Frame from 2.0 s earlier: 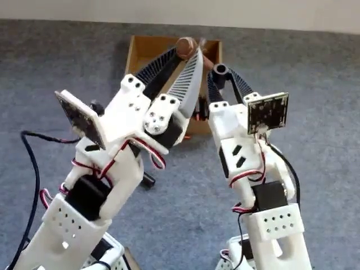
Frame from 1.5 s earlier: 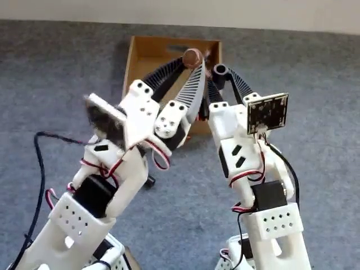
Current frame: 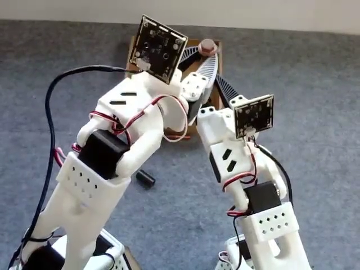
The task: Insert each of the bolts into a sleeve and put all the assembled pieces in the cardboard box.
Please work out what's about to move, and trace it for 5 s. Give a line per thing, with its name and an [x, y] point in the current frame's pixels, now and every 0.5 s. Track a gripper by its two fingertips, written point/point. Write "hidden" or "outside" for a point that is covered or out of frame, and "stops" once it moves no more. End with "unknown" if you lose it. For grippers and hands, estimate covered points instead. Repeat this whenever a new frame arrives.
copper bolt: [206, 60] [203, 67] [202, 74] [202, 81] [203, 86] [210, 84] [214, 83] [200, 84] [179, 92] [171, 102] [171, 105]
black sleeve: hidden hidden hidden hidden [203, 89] [210, 84] [216, 80] hidden hidden hidden hidden
left gripper: [201, 49]/[216, 53] [196, 58]/[211, 62] [163, 70]/[179, 74] [122, 84]/[141, 87] [91, 100]/[111, 102] [99, 126]/[115, 128] [105, 148]/[118, 150] stops
right gripper: [199, 81]/[217, 76] [194, 82]/[212, 77] [193, 83]/[211, 78] [192, 83]/[211, 78] [193, 83]/[212, 78] [202, 80]/[219, 76] [207, 77]/[222, 75] [194, 78]/[208, 77] [173, 87]/[187, 86] [165, 98]/[178, 97] [166, 102]/[179, 101]

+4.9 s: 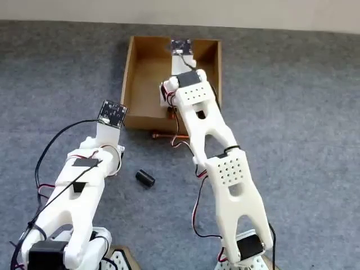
copper bolt: [171, 105] hidden hidden [178, 107] [178, 107] hidden hidden [178, 107] stops
left gripper: [105, 148]/[118, 151] [105, 148]/[118, 151] [105, 148]/[118, 151] [105, 148]/[118, 151] [105, 148]/[118, 151] [98, 150]/[111, 151] [69, 157]/[80, 150] [57, 163]/[66, 153] stops
right gripper: [166, 102]/[178, 101] [167, 103]/[181, 102] [168, 104]/[184, 103] [170, 94]/[187, 93] [170, 89]/[187, 87] [164, 118]/[180, 112] [161, 153]/[177, 145] [141, 183]/[154, 172] [166, 184]/[179, 175] [192, 184]/[205, 177] [218, 184]/[230, 180]

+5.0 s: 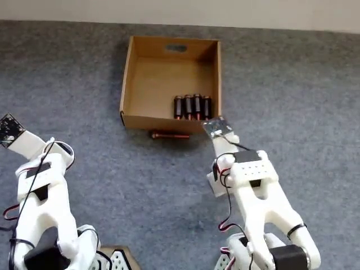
left gripper: [57, 163]/[66, 153] [57, 163]/[66, 153] [57, 163]/[66, 153] [57, 163]/[66, 153] [79, 158]/[91, 153] [101, 154]/[116, 153] [121, 148]/[137, 150] [137, 141]/[155, 145] [145, 136]/[164, 140] [146, 135]/[162, 138] [146, 135]/[158, 137]
right gripper: [218, 184]/[230, 180] [211, 182]/[223, 177] [215, 181]/[227, 175] [219, 188]/[231, 186] [221, 179]/[234, 178] [223, 171]/[236, 170] stops

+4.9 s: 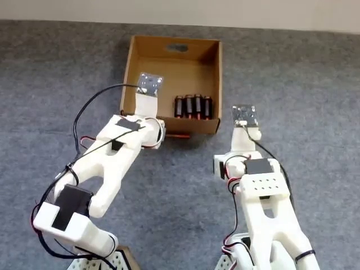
copper bolt: [171, 136] [169, 140] [166, 145] [165, 146] [165, 146] [165, 146] [163, 148] [153, 157] [147, 171] [145, 177] [146, 176]
left gripper: [146, 135]/[158, 137] [144, 136]/[156, 138] [142, 137]/[154, 140] [144, 140]/[157, 140] [154, 148]/[169, 142] [155, 148]/[173, 140] [155, 149]/[167, 144] [147, 155]/[160, 154] [133, 169]/[157, 166] [131, 167]/[154, 165] [139, 164]/[153, 162]

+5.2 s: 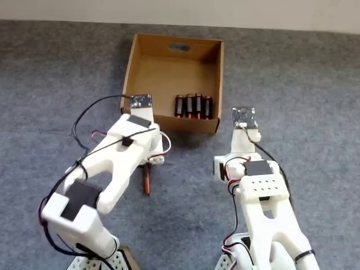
copper bolt: [147, 176] [147, 175] [142, 149] [145, 114] [171, 91] [208, 92] [219, 95] [223, 104] [223, 105] [219, 100] [217, 107]
black sleeve: hidden hidden [223, 141] [220, 132] [217, 121] [217, 121] [217, 123] hidden hidden hidden hidden
left gripper: [142, 165]/[152, 163] [142, 164]/[152, 163] [136, 139]/[147, 137] [134, 103]/[148, 101] [157, 79]/[174, 78] [200, 81]/[215, 82] [214, 83]/[229, 87] [221, 94]/[235, 98] [220, 94]/[235, 99] [216, 88]/[230, 92] [213, 96]/[227, 101]
right gripper: [223, 172]/[236, 172] [227, 170]/[240, 170] [217, 147]/[234, 145] [210, 130]/[229, 127] [208, 120]/[226, 116] [208, 119]/[226, 115] [207, 121]/[224, 118] [207, 121]/[224, 118] stops

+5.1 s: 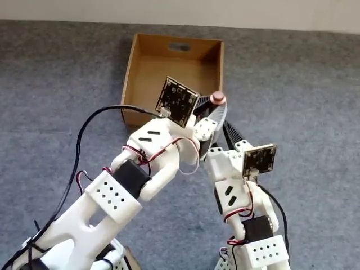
copper bolt: [217, 109] [216, 118] [215, 125] [215, 126] [216, 126] [224, 117] [212, 90] [191, 67] [164, 79] [166, 89] [169, 98]
black sleeve: hidden hidden [215, 126] [214, 128] [215, 129] [224, 120] [211, 90] [197, 62] hidden hidden hidden
left gripper: [213, 98]/[226, 103] [211, 110]/[228, 115] [210, 119]/[229, 125] [163, 127]/[181, 129] [104, 140]/[122, 137] [96, 157]/[113, 155] [95, 161]/[111, 159] stops
right gripper: [206, 124]/[224, 120] [206, 125]/[224, 121] [206, 125]/[224, 121] [205, 126]/[223, 123] [206, 125]/[225, 122] [214, 114]/[234, 111] [202, 86]/[220, 84] [183, 63]/[198, 61] [158, 77]/[172, 75] [159, 84]/[174, 83] [160, 92]/[177, 90]

